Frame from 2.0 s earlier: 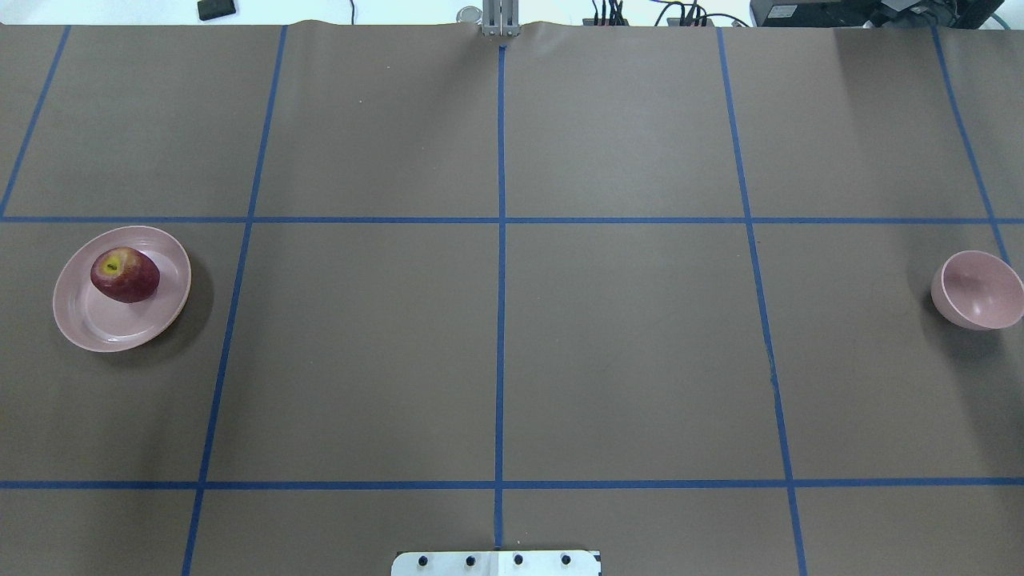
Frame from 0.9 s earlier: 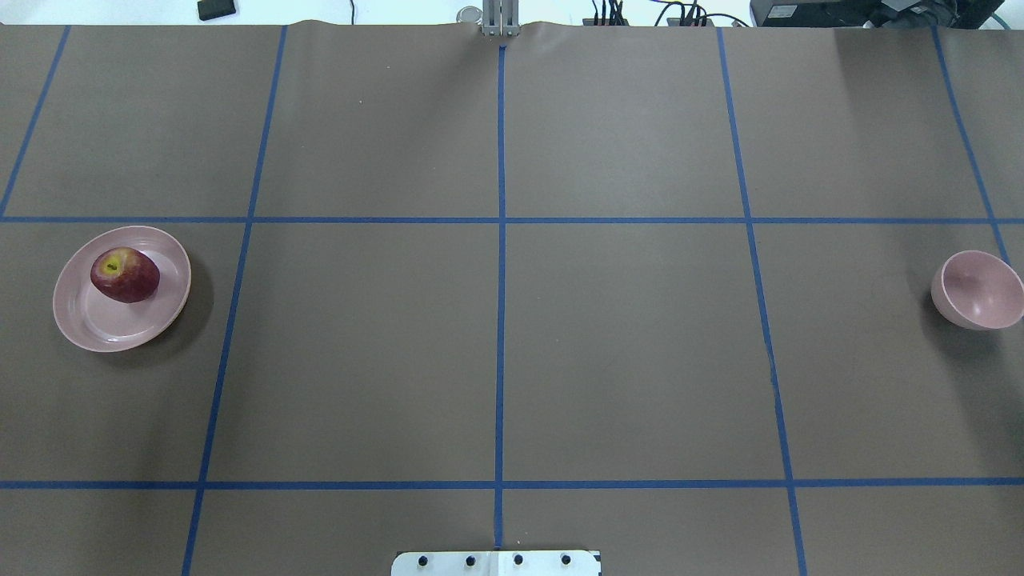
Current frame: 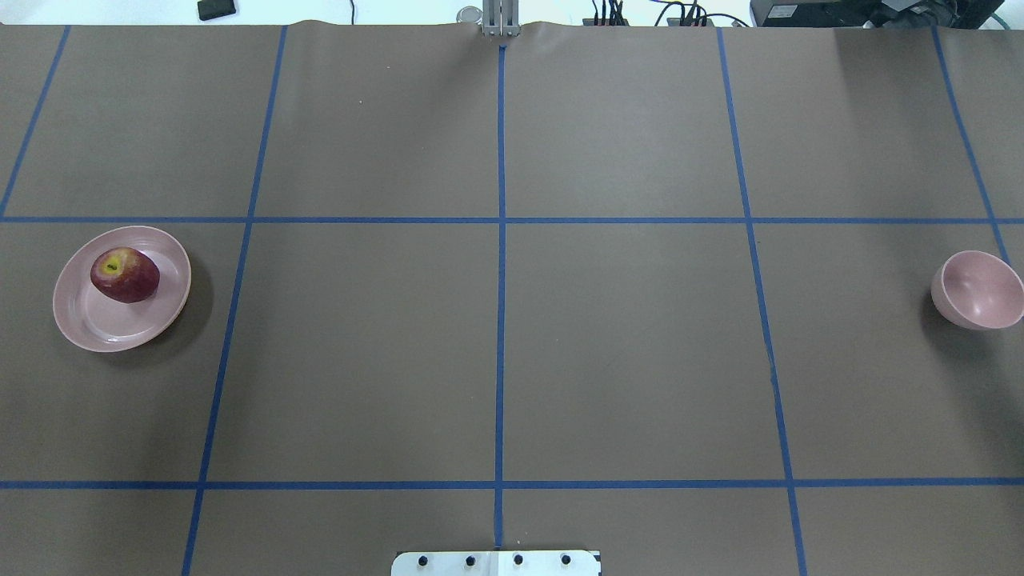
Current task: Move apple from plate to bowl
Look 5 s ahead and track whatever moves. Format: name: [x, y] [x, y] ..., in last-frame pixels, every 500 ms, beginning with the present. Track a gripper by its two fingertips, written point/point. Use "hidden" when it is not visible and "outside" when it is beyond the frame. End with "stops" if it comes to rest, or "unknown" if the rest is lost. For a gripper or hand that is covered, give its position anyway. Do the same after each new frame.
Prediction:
small pink bowl: [978, 290] [978, 290] [978, 290] [978, 290] [978, 290] [978, 290] [971, 290] [959, 272] [930, 197] [873, 152] [808, 137]
robot's left gripper: outside outside outside outside outside outside outside outside outside outside [31, 253]/[94, 242]
robot's right gripper: outside outside outside [1015, 274]/outside [1000, 292]/outside [990, 302]/outside [986, 294]/[997, 292] [975, 279]/[976, 279] [953, 214]/[954, 214] [899, 170]/[901, 171] [831, 160]/[834, 162]

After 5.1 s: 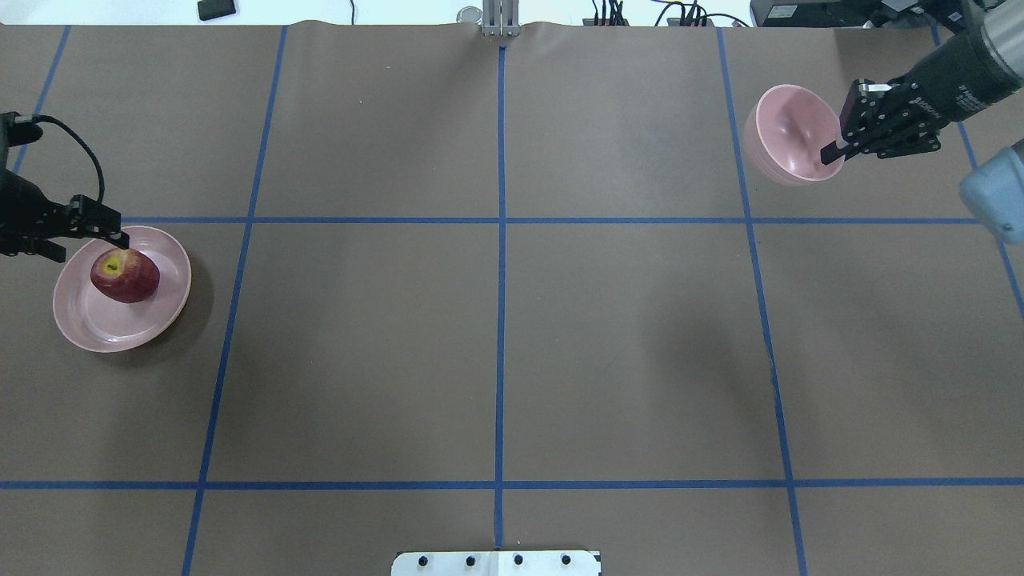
red apple: [125, 275] [125, 275] [125, 275] [125, 275] [125, 275] [125, 275] [125, 275] [128, 275] [127, 267] [140, 257] [154, 246]
small pink bowl: [794, 136] [775, 142] [770, 142] [770, 142] [768, 142] [767, 142] [719, 158] [654, 184] [586, 221] [528, 228] [508, 227]
robot's left gripper: [48, 258]/[111, 246] [78, 269]/[140, 260] [74, 270]/[135, 263] [69, 275]/[131, 269] [67, 276]/[130, 271] [74, 274]/[136, 268] [81, 281]/[142, 277] [96, 289]/[148, 286] [95, 277]/[145, 272] [107, 267]/[157, 261] [126, 253]/[176, 247]
robot's right gripper: [821, 162]/[823, 163] [800, 168]/[802, 169] [798, 167]/[800, 168] [797, 167]/[799, 168] [796, 167]/[798, 168] [795, 167]/[797, 168] [752, 180]/[755, 181] [689, 202]/[691, 203] [619, 239]/[622, 240] [561, 244]/[564, 244] [540, 234]/[542, 234]

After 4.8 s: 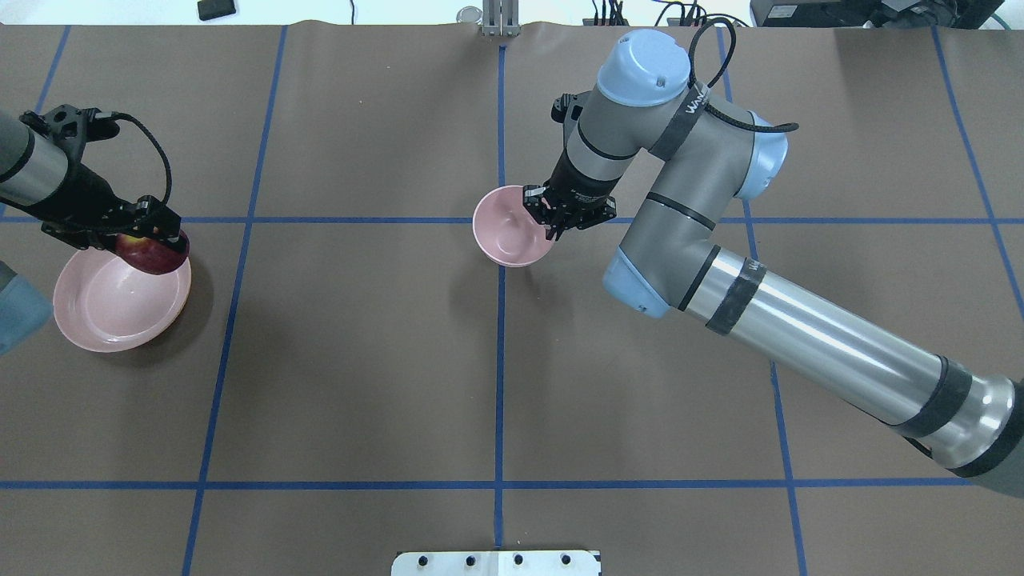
red apple: [152, 248] [159, 242] [160, 241] [197, 224] [321, 199] [431, 208] [491, 223] [502, 233] stops
small pink bowl: [514, 226] [497, 228] stops
robot's left gripper: [121, 256]/[171, 250] [130, 250]/[180, 244] [130, 249]/[180, 243] [161, 227]/[213, 220] [298, 211]/[352, 195] [418, 215]/[470, 196] [463, 238]/[511, 222] [474, 245]/[520, 229] [465, 245]/[520, 227] [397, 214]/[460, 203] [189, 188]/[265, 193]
robot's right gripper: [547, 237]/[550, 237] [531, 237]/[533, 237] [523, 241]/[531, 242] [506, 210]/[550, 217] [568, 184]/[627, 194] [681, 176]/[739, 179] [738, 170]/[797, 170] [750, 172]/[810, 171] [753, 168]/[813, 166] [830, 158]/[893, 151] [975, 189]/outside

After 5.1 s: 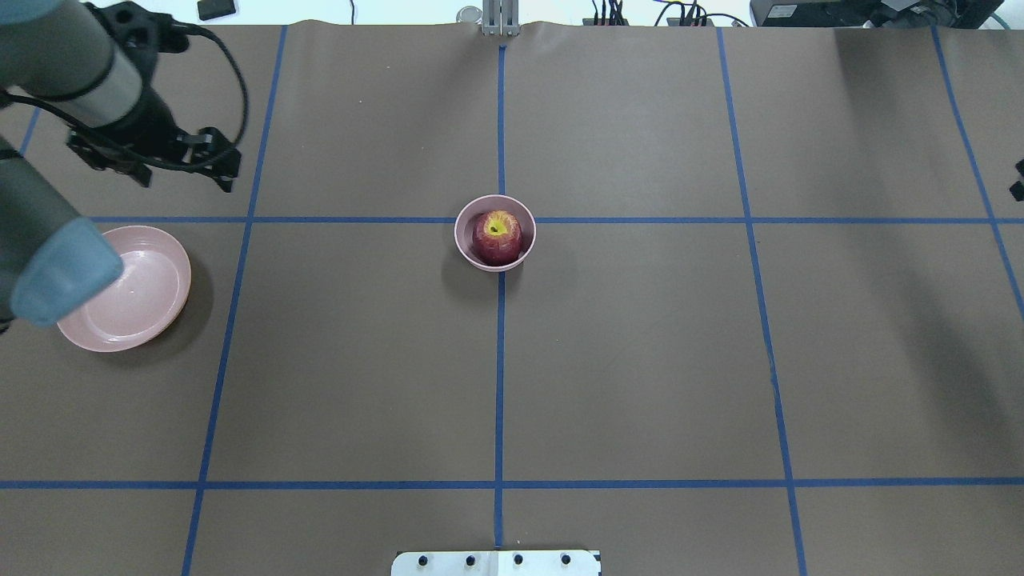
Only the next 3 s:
robot's left gripper: [147, 182]/[224, 187] outside/[36, 181] outside outside outside stops
robot's right gripper: [1006, 196]/outside outside outside outside outside outside outside

